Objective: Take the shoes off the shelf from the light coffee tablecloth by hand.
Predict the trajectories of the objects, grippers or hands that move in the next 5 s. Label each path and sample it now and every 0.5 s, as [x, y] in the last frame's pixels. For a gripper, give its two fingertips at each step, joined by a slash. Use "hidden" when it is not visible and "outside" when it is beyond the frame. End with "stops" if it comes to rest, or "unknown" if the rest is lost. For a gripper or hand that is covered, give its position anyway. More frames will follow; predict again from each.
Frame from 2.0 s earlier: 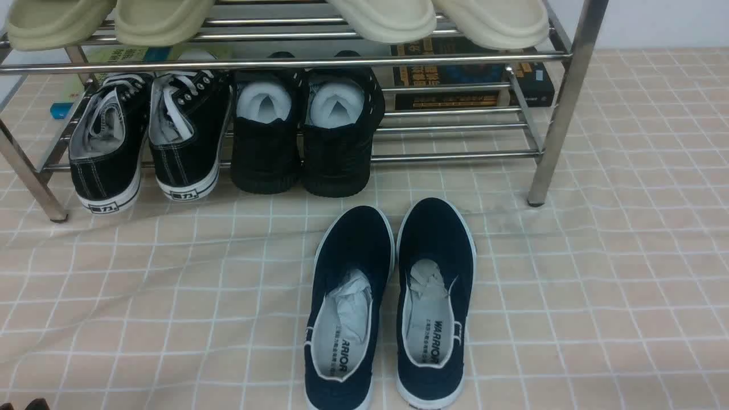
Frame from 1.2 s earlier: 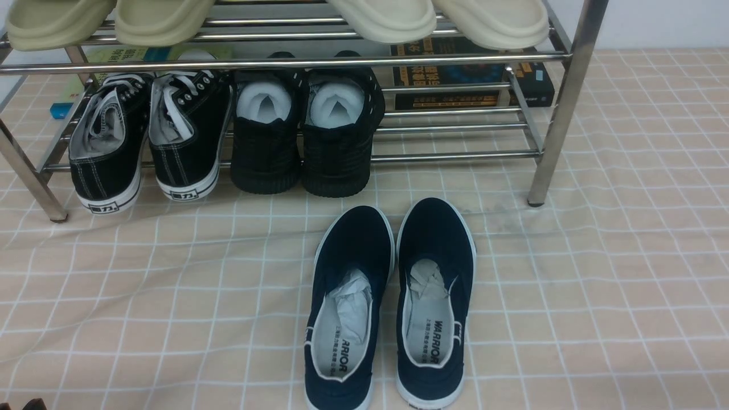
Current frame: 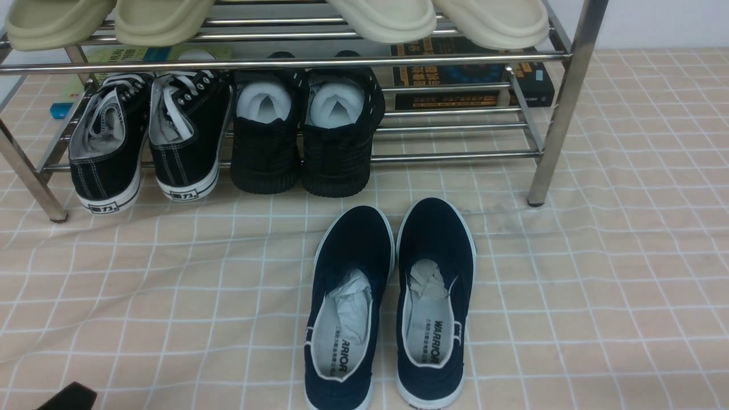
black canvas lace-up sneaker: [111, 140] [111, 140] [111, 140] [111, 140] [111, 140] [111, 140] [110, 141] [93, 140] [57, 167] [57, 296] [52, 272]
robot's left gripper: outside/[82, 400] [44, 368]/[47, 359] [7, 351]/[7, 351] outside [40, 163]/[42, 162] [41, 149]/[72, 136] [57, 180]/[93, 165] [63, 184]/[65, 183] outside outside outside

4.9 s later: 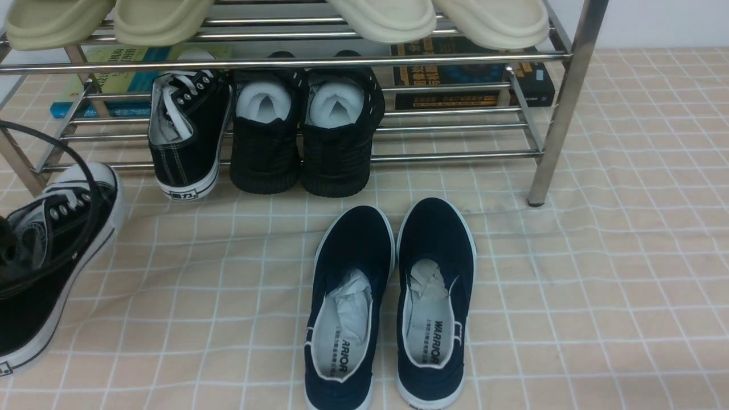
black canvas lace-up sneaker: [50, 269] [60, 285] [71, 294] [76, 303] stops
black canvas lace-up sneaker: [189, 129] [189, 129] [189, 129] [189, 129] [189, 129] [189, 129] [185, 129] [163, 132] [139, 154] [133, 238] [137, 280]
robot's left gripper: outside outside/[0, 307] [2, 321]/[16, 315] outside/[4, 242] [106, 178]/[108, 178] [133, 139]/[166, 126] [146, 163]/[175, 153] [130, 158]/[131, 158] [70, 165]/[73, 164] [59, 305]/[61, 304] [79, 319]/[81, 317]

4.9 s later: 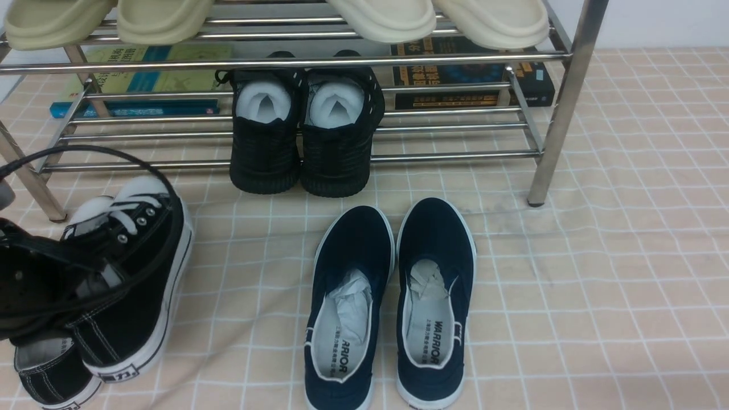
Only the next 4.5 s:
black canvas lace-up sneaker: [133, 279] [150, 285] [152, 296] [154, 303] stops
robot's left gripper: [76, 323]/[79, 322] [96, 324]/[98, 323] [99, 328]/[112, 321] [44, 248]/[94, 226] outside outside outside [22, 387]/[27, 387] outside outside

